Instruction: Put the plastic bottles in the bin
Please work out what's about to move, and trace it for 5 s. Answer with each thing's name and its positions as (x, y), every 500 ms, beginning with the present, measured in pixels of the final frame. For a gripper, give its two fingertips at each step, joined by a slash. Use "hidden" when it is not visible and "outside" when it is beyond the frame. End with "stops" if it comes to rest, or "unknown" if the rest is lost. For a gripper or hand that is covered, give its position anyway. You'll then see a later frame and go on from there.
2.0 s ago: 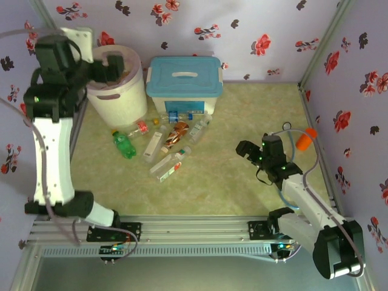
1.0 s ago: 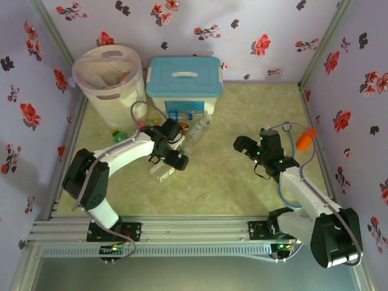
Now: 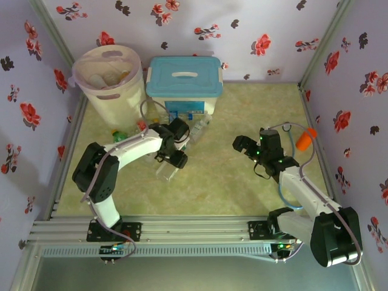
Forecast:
clear bottle with red and white label: (173, 160) (165, 115) (132, 74) (101, 50) (105, 62) (109, 73) (111, 76) stops
robot's left gripper: (170, 159)/(181, 164) (170, 117)/(181, 123) (117, 65)/(129, 66) (88, 50)/(99, 46) (104, 67)/(114, 65) (109, 78)/(123, 75) (105, 75)/(125, 71) (87, 57)/(111, 54) (89, 121)/(110, 111) (114, 152)/(128, 138) (119, 159)/(132, 145)

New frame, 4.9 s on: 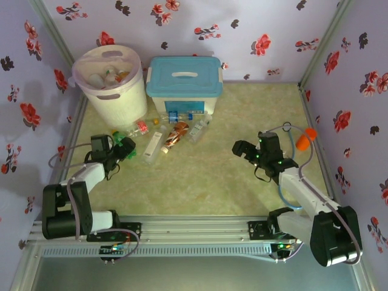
green bottle with yellow cap: (124, 145) (121, 144) (120, 143) (101, 131) (77, 101) (62, 65) (81, 33) (94, 45) (108, 58) (120, 64) (121, 63)
robot's left gripper: (118, 158)/(131, 144) (119, 158)/(130, 146) (119, 158)/(127, 149) (105, 147)/(113, 138) (76, 121)/(88, 111) (61, 86)/(75, 78) (76, 53)/(89, 47) (96, 74)/(107, 70) (98, 81)/(112, 78) (96, 79)/(114, 76) (94, 70)/(113, 68)

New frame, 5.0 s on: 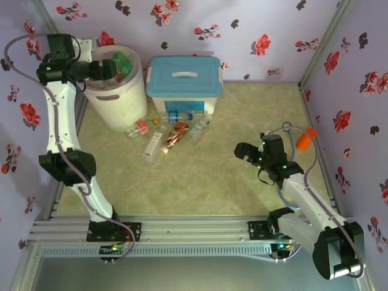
square clear bottle with white label: (153, 145) (153, 145) (153, 145) (153, 144) (153, 134) (153, 125) (144, 108) (95, 62) (92, 60) (99, 70) (100, 73)
robot's left gripper: (94, 71)/(113, 69) (105, 81)/(128, 82) (136, 135)/(156, 137) (146, 141)/(164, 142) (146, 146)/(162, 147) (148, 146)/(160, 147) (145, 108)/(157, 109) (82, 61)/(94, 56) (90, 62)/(99, 57) (97, 73)/(110, 65) (95, 67)/(107, 61)

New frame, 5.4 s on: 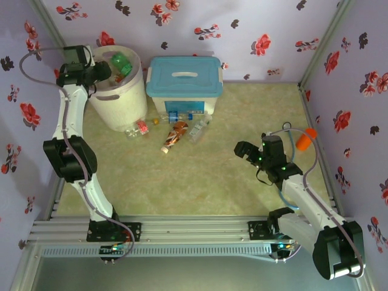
small clear bottle with white cap: (199, 129) (199, 129) (199, 129) (199, 128) (199, 128) (200, 128) (185, 115) (159, 94) (133, 73) (121, 66) (118, 69)
robot's left gripper: (98, 72)/(106, 69) (95, 72)/(106, 68) (97, 57)/(116, 55) (164, 97)/(182, 102) (184, 120)/(200, 126) (193, 126)/(207, 133) (195, 130)/(205, 134) (195, 104)/(205, 110) (132, 72)/(143, 72) (96, 62)/(106, 58) (102, 74)/(112, 68)

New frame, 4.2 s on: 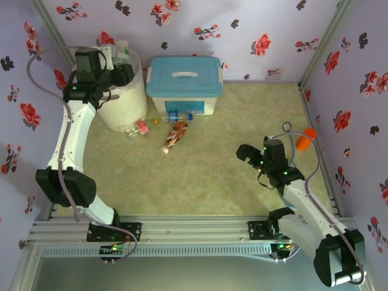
small clear bottle with white cap: (122, 65) (120, 67) (117, 70) stops
robot's left gripper: (118, 71)/(129, 69) (96, 64)/(106, 59) (99, 76)/(116, 67) (107, 68)/(116, 65) (118, 69)/(126, 66) (103, 61)/(121, 58) (132, 102)/(151, 105) (157, 123)/(174, 128) (167, 131)/(181, 136) (173, 131)/(183, 136) (175, 128)/(185, 132)

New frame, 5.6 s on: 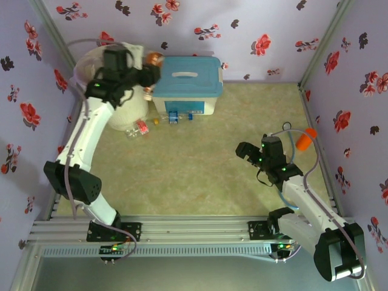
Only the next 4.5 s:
brown bottle with cream cap: (152, 74) (98, 44) (103, 64) (109, 69) stops
robot's left gripper: (147, 69)/(158, 70) (90, 44)/(99, 38) (97, 65)/(105, 59) (102, 73)/(121, 64) (87, 67)/(109, 60) (97, 72)/(106, 69) (97, 73)/(113, 69) (95, 67)/(119, 65) (140, 121)/(160, 129) (162, 123)/(180, 133)

